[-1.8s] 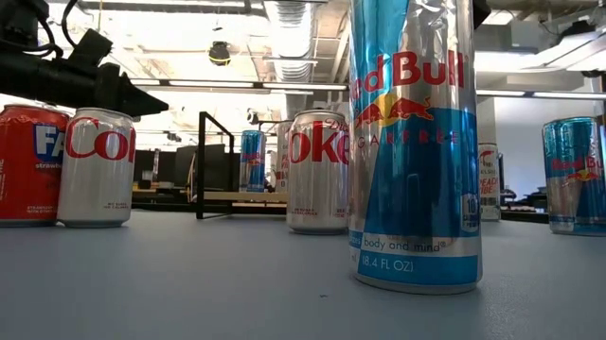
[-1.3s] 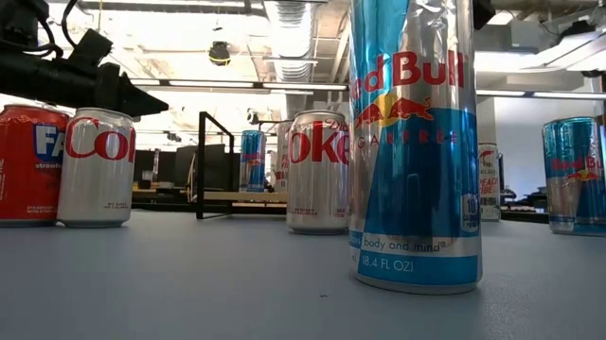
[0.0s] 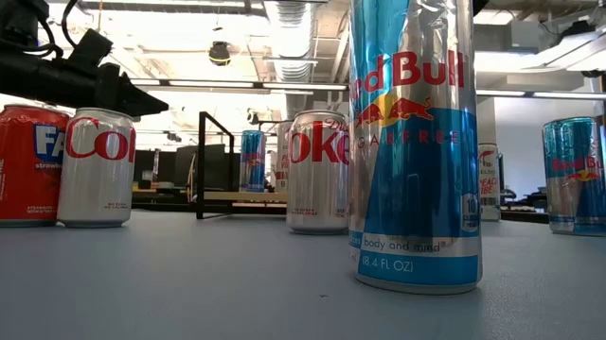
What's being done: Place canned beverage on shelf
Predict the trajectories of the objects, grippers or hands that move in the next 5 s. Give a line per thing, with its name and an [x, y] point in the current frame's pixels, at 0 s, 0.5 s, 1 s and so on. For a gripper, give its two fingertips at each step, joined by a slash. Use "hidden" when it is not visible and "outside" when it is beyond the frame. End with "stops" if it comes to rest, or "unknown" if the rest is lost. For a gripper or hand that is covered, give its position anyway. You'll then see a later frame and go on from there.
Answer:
robot's right gripper: [359, 99]/[350, 116] [371, 119]/[354, 133] [370, 173]/[357, 174] [335, 109]/[337, 113] [335, 126]/[343, 130] [328, 153]/[336, 155] [331, 162]/[339, 163] [330, 162]/[342, 163] [322, 128]/[332, 130] [315, 41]/[305, 68] [296, 49]/[302, 73]

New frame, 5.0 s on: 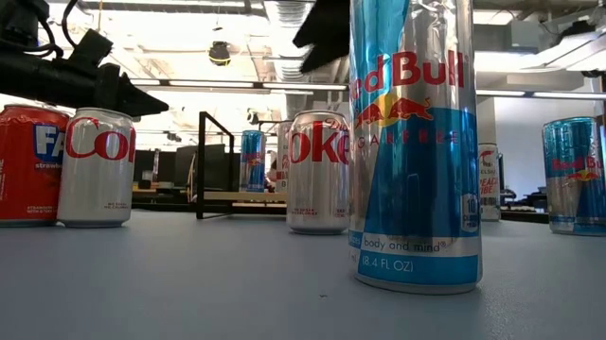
robot's right gripper: [296, 49]/[302, 73] [297, 105]/[323, 122] [299, 149]/[325, 157] [334, 119]/[341, 124] [368, 99]/[367, 105] [377, 142]/[379, 144] [373, 145]/[374, 147] [376, 153]/[377, 154] [380, 158]/[381, 158] stops

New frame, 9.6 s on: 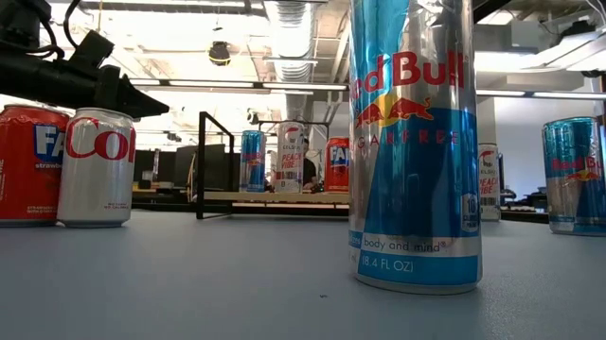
blue and silver Red Bull can: [575, 176] [575, 176] [575, 176] [575, 176] [575, 176] [575, 176] [575, 176] [575, 176] [575, 176] [561, 166] [472, 121]
robot's right gripper: [377, 156]/[380, 155] [376, 154]/[378, 152] [380, 103]/[385, 110] [418, 32]/[421, 59] [471, 34]/[479, 61] [493, 54]/[502, 72] [518, 107]/[553, 101] [557, 127]/[590, 120] [558, 142]/[590, 140] [565, 140]/[581, 140] [469, 77]/[480, 91]

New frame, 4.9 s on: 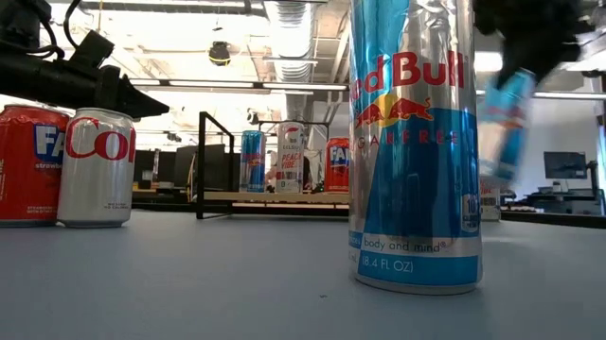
blue and silver Red Bull can: [503, 127] [347, 97] [295, 98] [280, 121] [278, 140] [295, 152] [297, 152] [299, 153] [295, 151] stops
robot's right gripper: [498, 92]/[511, 103] [365, 59]/[374, 72] [305, 69]/[313, 80] [294, 92]/[299, 99] [283, 119]/[285, 122] [299, 127]/[300, 129] [301, 127]/[302, 130] [301, 128]/[303, 130] [296, 126]/[299, 127] [294, 124]/[298, 126] [298, 112]/[298, 111]

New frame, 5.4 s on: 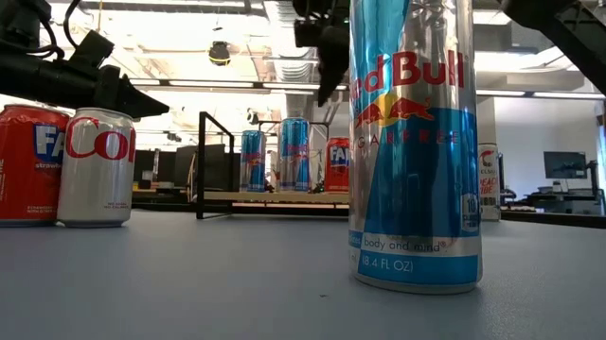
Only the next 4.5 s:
blue and silver Red Bull can: [294, 155] [294, 155] [294, 155] [293, 155] [290, 155] [282, 155] [273, 155] [265, 156] [256, 156] [249, 156]
robot's right gripper: [320, 101]/[320, 106] [359, 94]/[357, 101] [329, 112]/[329, 112] [315, 155]/[315, 155] [305, 150]/[305, 150] [291, 145]/[291, 145] [270, 147]/[270, 147] [277, 147]/[277, 147] [273, 143]/[273, 143] [266, 130]/[266, 130]

